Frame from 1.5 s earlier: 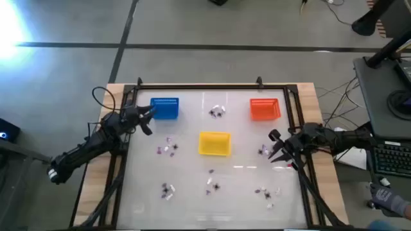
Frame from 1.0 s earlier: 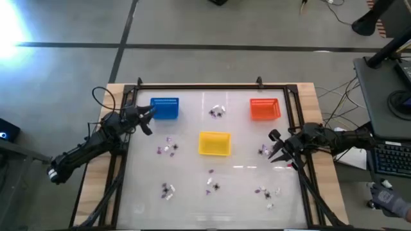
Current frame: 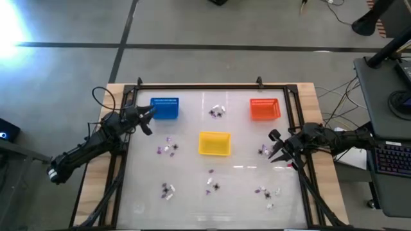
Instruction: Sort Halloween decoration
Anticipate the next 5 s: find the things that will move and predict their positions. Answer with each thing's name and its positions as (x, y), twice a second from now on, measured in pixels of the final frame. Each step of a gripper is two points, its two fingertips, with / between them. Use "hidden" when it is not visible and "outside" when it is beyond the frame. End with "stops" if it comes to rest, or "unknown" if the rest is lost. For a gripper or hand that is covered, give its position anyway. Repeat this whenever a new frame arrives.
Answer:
robot's left gripper: (155, 106)/(157, 109) (155, 106)/(157, 109) (155, 106)/(157, 109) (155, 106)/(157, 109) (155, 106)/(157, 109) (155, 105)/(157, 108) (155, 105)/(157, 108) (155, 105)/(157, 108) (149, 98)/(151, 100) (150, 98)/(152, 99) (157, 104)/(158, 106)
robot's right gripper: (268, 163)/(267, 160) (268, 162)/(267, 160) (266, 159)/(265, 157) (266, 158)/(264, 155) (262, 152)/(261, 149) (260, 144)/(259, 141) (259, 141)/(258, 138) stops

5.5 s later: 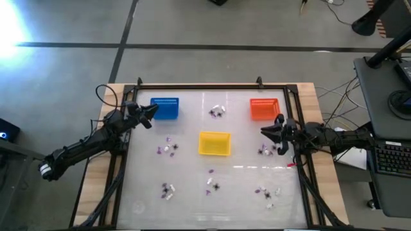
robot's left gripper: (158, 105)/(159, 106) (156, 101)/(157, 102) (157, 91)/(159, 93) (168, 96)/(169, 99) (166, 104)/(167, 107) (165, 107)/(166, 110) stops
robot's right gripper: (258, 132)/(258, 130) (259, 128)/(259, 124) (270, 114)/(271, 109) (267, 114)/(269, 108) (267, 125)/(270, 119) (262, 134)/(266, 130) (265, 139)/(270, 137) (264, 144)/(270, 141) (261, 148)/(267, 145) stops

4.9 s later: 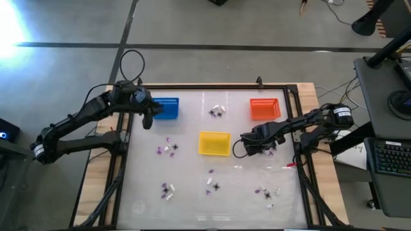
robot's left gripper: (164, 107)/(165, 110) (164, 107)/(165, 110) (164, 107)/(165, 110) (164, 107)/(165, 110) (164, 107)/(165, 110) (164, 106)/(165, 110) (164, 106)/(165, 110) (164, 106)/(165, 110) (161, 111)/(163, 116) (163, 118)/(164, 122) (169, 132)/(169, 136)
robot's right gripper: (261, 147)/(266, 145) (262, 146)/(264, 145) (261, 145)/(261, 145) (257, 142)/(257, 142) (258, 125)/(258, 125) (265, 112)/(265, 112) (260, 110)/(260, 110) (259, 111)/(260, 110) (252, 102)/(256, 101) (245, 84)/(249, 83) (246, 85)/(251, 84)

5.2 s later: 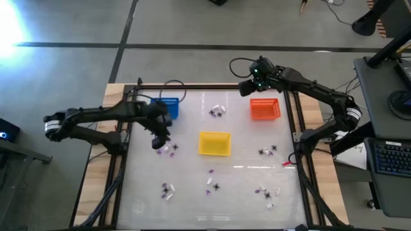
robot's left gripper: (170, 136)/(170, 140) (168, 143)/(170, 148) (174, 143)/(176, 148) (173, 142)/(176, 148) (173, 142)/(177, 147) (171, 143)/(175, 148) (172, 145)/(173, 147) (173, 146)/(173, 146) (177, 147)/(177, 147) (169, 148)/(170, 151) (172, 146)/(174, 152)

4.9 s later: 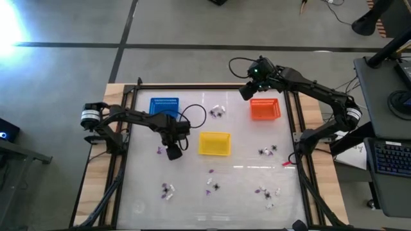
robot's left gripper: (171, 146)/(173, 152) (172, 147)/(174, 152) (172, 149)/(172, 150) (174, 147)/(174, 147) (172, 124)/(172, 124) (167, 108)/(167, 108) (167, 111)/(167, 111) (166, 110)/(168, 111) (163, 106)/(165, 108) (159, 110)/(161, 113) (158, 115)/(159, 118)
robot's right gripper: (247, 86)/(251, 83) (247, 86)/(251, 83) (247, 86)/(251, 83) (247, 86)/(251, 83) (247, 86)/(251, 83) (247, 86)/(251, 83) (247, 87)/(251, 84) (247, 87)/(251, 84) (246, 95)/(249, 93) (242, 112)/(245, 109) (238, 130)/(241, 128)

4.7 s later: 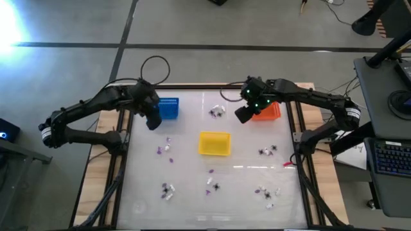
robot's right gripper: (241, 117)/(244, 115) (233, 141)/(237, 138) (219, 159)/(221, 155) (208, 172)/(208, 166) (207, 175)/(206, 169) (208, 178)/(206, 173) (208, 185)/(206, 180) (210, 185)/(208, 180) (209, 182)/(209, 181) (205, 180)/(205, 180) (202, 162)/(202, 162)

